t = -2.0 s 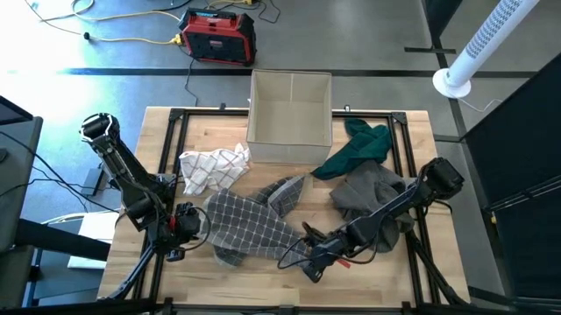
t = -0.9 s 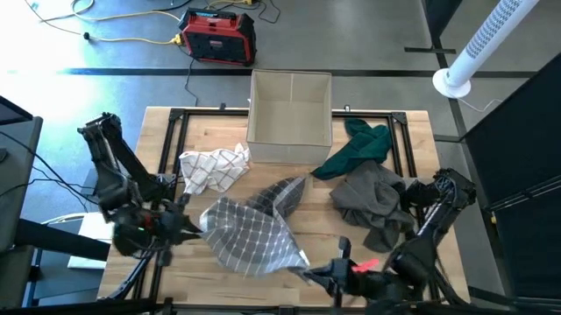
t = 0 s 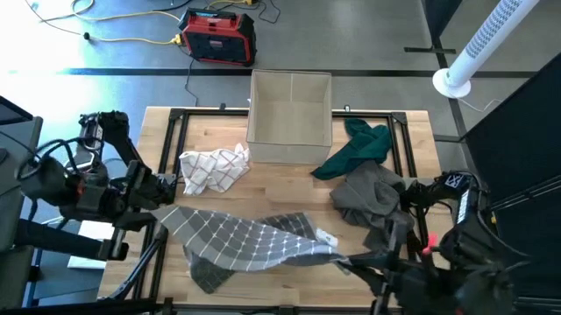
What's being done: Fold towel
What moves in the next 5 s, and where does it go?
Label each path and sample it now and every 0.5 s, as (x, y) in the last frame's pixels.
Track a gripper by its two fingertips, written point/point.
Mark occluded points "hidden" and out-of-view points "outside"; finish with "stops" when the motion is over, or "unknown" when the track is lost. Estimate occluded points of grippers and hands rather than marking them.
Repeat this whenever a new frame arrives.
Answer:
grey checked towel: (248, 245) (248, 247) (243, 253) (251, 270) (265, 281) (276, 272) (278, 238) (266, 238) (267, 275) (267, 278) (272, 255)
robot's left gripper: (169, 216)/(169, 216) (145, 214)/(145, 214) (97, 229)/(97, 229) (74, 253)/(74, 253) (66, 281)/(66, 281) (104, 249)/(104, 249) (161, 205)/(161, 205) (94, 223)/(94, 223) (60, 290)/(60, 290) (36, 281)/(36, 281) (116, 192)/(116, 192)
robot's right gripper: (336, 256)/(336, 256) (357, 261)/(357, 261) (396, 281)/(396, 281) (433, 301)/(433, 301) outside (495, 282)/(495, 282) (416, 184)/(416, 184) (466, 222)/(466, 222) (493, 313)/(493, 313) outside (451, 195)/(451, 195)

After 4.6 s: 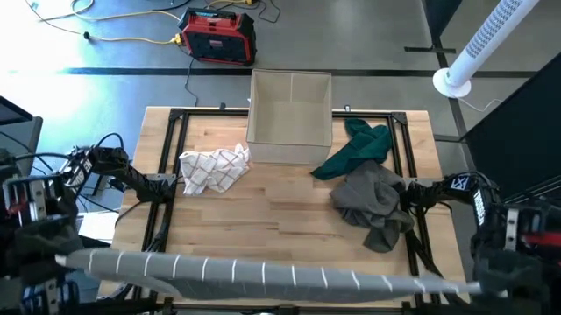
grey checked towel: (267, 277) (273, 251) (279, 225) (280, 206) (274, 202) (272, 208) (275, 221) (275, 234) stops
robot's left gripper: (36, 271)/(36, 271) (129, 187)/(129, 187) (196, 172)/(196, 172) (204, 174)/(204, 174) (190, 144)/(190, 144) (192, 145)/(192, 145) (200, 178)/(200, 178) (204, 224)/(204, 224) (213, 267)/(213, 267) (216, 283)/(216, 283) (212, 297)/(212, 301)
robot's right gripper: (528, 307)/(528, 307) (434, 185)/(434, 185) (378, 156)/(378, 156) (346, 139)/(346, 139) (333, 134)/(333, 134) (340, 126)/(340, 126) (341, 152)/(341, 152) (338, 198)/(338, 198) (343, 223)/(343, 223) (343, 243)/(343, 243) (348, 256)/(348, 249)

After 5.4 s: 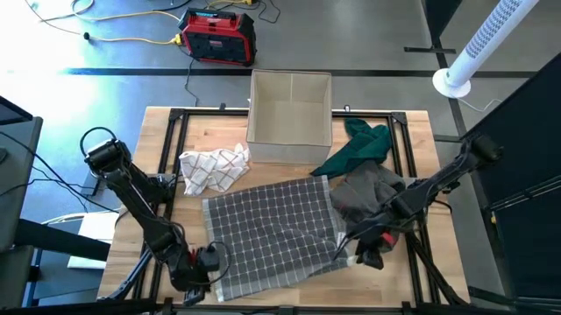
grey checked towel: (273, 236) (273, 236) (270, 240) (267, 242) stops
robot's left gripper: (210, 290)/(210, 295) (223, 259)/(223, 263) (214, 263)/(214, 264) (214, 269)/(214, 269) (217, 277)/(217, 277) (202, 275)/(202, 275) (218, 253)/(218, 253) (224, 207)/(224, 207) (223, 186)/(224, 189) stops
robot's right gripper: (356, 263)/(356, 256) (342, 239)/(342, 232) (346, 270)/(346, 269) (329, 244)/(329, 244) (310, 215)/(310, 215) (317, 220)/(317, 220) (313, 211)/(313, 211) (316, 196)/(316, 196) (323, 186)/(326, 176) (318, 195)/(321, 183) (320, 201)/(322, 189)

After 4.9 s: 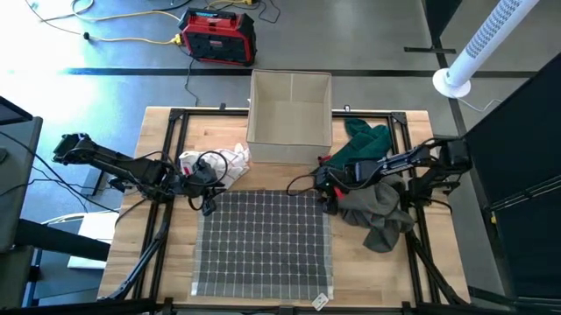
grey checked towel: (264, 245) (269, 242) (270, 242) (270, 242) (269, 242) (269, 236) (268, 240) (267, 249) (267, 259) (267, 269) (267, 272)
robot's left gripper: (225, 186)/(226, 190) (223, 188)/(224, 191) (217, 189)/(219, 197) (213, 189)/(217, 198) (213, 195)/(215, 199) (213, 194)/(213, 194) (208, 194)/(208, 194) (219, 236)/(219, 236) (203, 245)/(203, 245) (201, 265)/(201, 265) (198, 268)/(198, 273)
robot's right gripper: (319, 200)/(321, 188) (325, 198)/(325, 197) (325, 198)/(325, 198) (325, 197)/(325, 197) (325, 197)/(325, 197) (324, 195)/(324, 195) (326, 204)/(326, 204) (327, 246)/(327, 246) (328, 264)/(328, 264) (326, 286)/(326, 286) (333, 296)/(332, 291)

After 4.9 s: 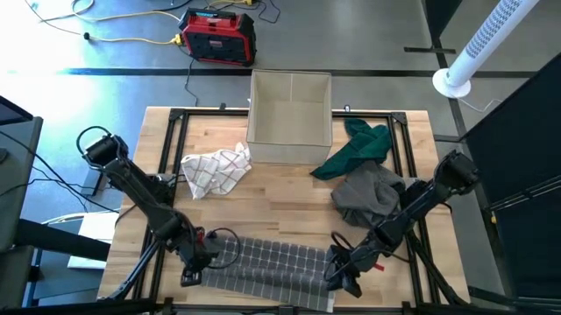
grey checked towel: (267, 272) (267, 272) (266, 270) (268, 252) (269, 248) (269, 249) (269, 249) (272, 248) (274, 244) (265, 240) (257, 241)
robot's left gripper: (200, 267)/(200, 270) (199, 263)/(199, 268) (211, 249)/(211, 250) (206, 250)/(206, 250) (219, 236)/(219, 236) (215, 232)/(215, 232) (202, 244)/(202, 244) (191, 252)/(191, 252) (206, 250)/(206, 250) (221, 240)/(221, 240) (226, 238)/(226, 238)
robot's right gripper: (330, 292)/(330, 289) (336, 300)/(335, 294) (322, 273)/(322, 271) (329, 235)/(329, 235) (331, 225)/(331, 225) (336, 231)/(338, 230) (326, 231)/(336, 228) (328, 233)/(331, 232) (326, 229)/(327, 228) (285, 234)/(286, 233) (247, 239)/(247, 238)

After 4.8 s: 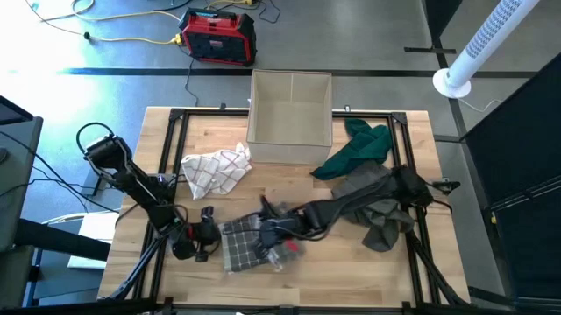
grey checked towel: (258, 241) (257, 241) (256, 241) (256, 242) (255, 242) (254, 242) (257, 244) (259, 246) (265, 248) (268, 245) (268, 245)
robot's left gripper: (226, 238)/(226, 238) (227, 237)/(227, 237) (226, 238)/(226, 238) (218, 240)/(218, 240) (224, 227)/(224, 227) (222, 225)/(222, 225) (227, 239)/(227, 239) (231, 238)/(231, 238) (234, 238)/(234, 238) (238, 242)/(238, 242) (240, 246)/(240, 246)
robot's right gripper: (261, 237)/(261, 237) (232, 238)/(233, 238) (229, 243)/(235, 237) (255, 243)/(260, 238) (259, 241)/(259, 241) (270, 242)/(270, 242) (268, 242)/(268, 242) (289, 255)/(289, 255) (280, 250)/(280, 250) (276, 226)/(276, 226) (278, 224)/(278, 224)

